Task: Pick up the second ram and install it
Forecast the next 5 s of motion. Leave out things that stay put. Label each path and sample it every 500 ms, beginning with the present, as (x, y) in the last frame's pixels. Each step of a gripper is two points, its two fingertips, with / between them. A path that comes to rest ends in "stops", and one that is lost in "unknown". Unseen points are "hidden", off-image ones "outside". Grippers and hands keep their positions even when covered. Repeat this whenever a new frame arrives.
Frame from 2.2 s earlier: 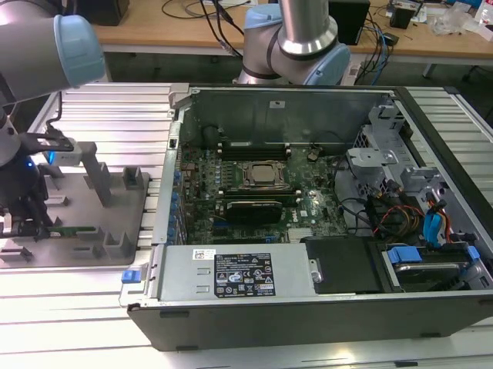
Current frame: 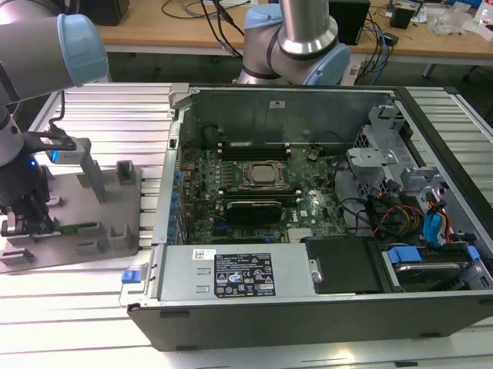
green RAM stick: (55, 231) (55, 231) (54, 230) (53, 229) (51, 227) (49, 223) (46, 219) (42, 212) (36, 204) (34, 200) (29, 193)
gripper: (38, 244)/(38, 244) (38, 243)/(38, 243) (38, 243)/(38, 243) (37, 242)/(37, 242) (36, 240)/(36, 240) (35, 239)/(35, 239) (31, 234)/(31, 234) (22, 224)/(22, 224) (16, 217)/(16, 217) (11, 211)/(11, 211) (6, 204)/(6, 204)

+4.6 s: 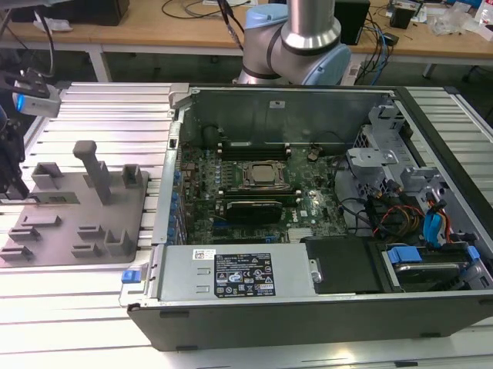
green RAM stick: (33, 199) (28, 191) (25, 185) (23, 180) (21, 175) (19, 171) (17, 165) (14, 158) (12, 151) (11, 144) (9, 135)
gripper: (11, 210)/(11, 210) (6, 203)/(6, 203) (1, 198)/(1, 198) outside outside outside outside outside outside outside outside

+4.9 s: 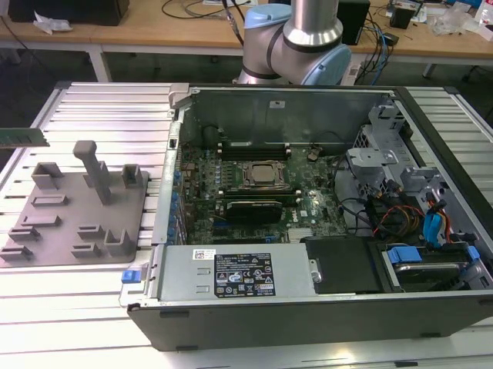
green RAM stick: (9, 138) (8, 126) (8, 119) (12, 119) (15, 119) (19, 119) (24, 119) (31, 119) (37, 119) (44, 119) (53, 119)
gripper: outside outside outside outside outside outside outside (6, 133)/(6, 133) (19, 133)/(19, 133) (27, 133)/(27, 133) (41, 133)/(41, 133)

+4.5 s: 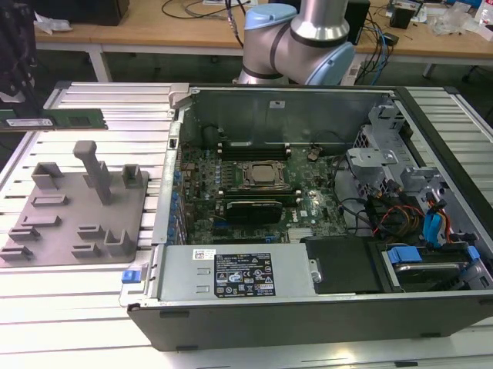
green RAM stick: (44, 119) (53, 119) (62, 119) (71, 119) (81, 119) (93, 120) (102, 120) (112, 120) (125, 120) (145, 123) (168, 126)
gripper: (27, 133)/(27, 133) (41, 133)/(41, 133) (51, 133)/(51, 133) (60, 133)/(60, 133) (66, 133)/(66, 133) (79, 133)/(79, 133) (88, 133)/(88, 133) (99, 133)/(99, 133) (110, 133)/(110, 133) (126, 134)/(126, 134) (152, 138)/(152, 138)

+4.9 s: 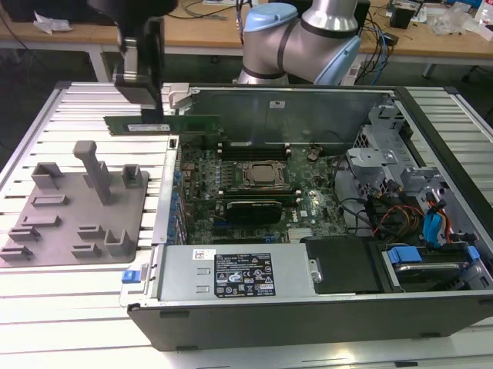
green RAM stick: (163, 125) (188, 129) (213, 133) (238, 137) (263, 141) (264, 148) (264, 155) (264, 161) (264, 166) stops
gripper: (149, 138)/(149, 138) (181, 140)/(181, 140) (207, 140)/(207, 140) (236, 144)/(236, 144) (253, 152)/(253, 152) (253, 159)/(253, 159) (254, 168)/(254, 168) (255, 175)/(255, 175) stops

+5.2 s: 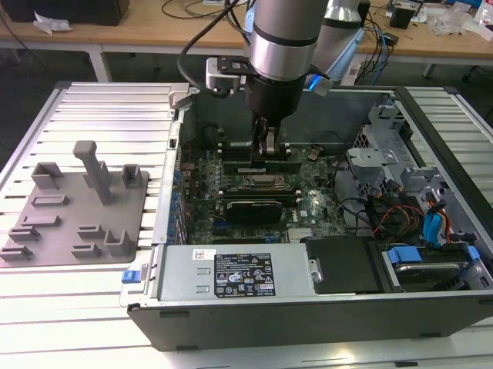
green RAM stick: (262, 168) (262, 169) (261, 171) (261, 173) (260, 174) (261, 176) (261, 179) (261, 181) (262, 184) stops
gripper: (251, 177)/(251, 177) (250, 180)/(250, 180) (250, 181)/(250, 181) (249, 182)/(249, 182) (249, 183)/(249, 183) (249, 183)/(249, 183) (250, 186)/(250, 186) (249, 188)/(249, 188) (250, 192)/(250, 192) (251, 194)/(251, 194) (251, 196)/(251, 196)

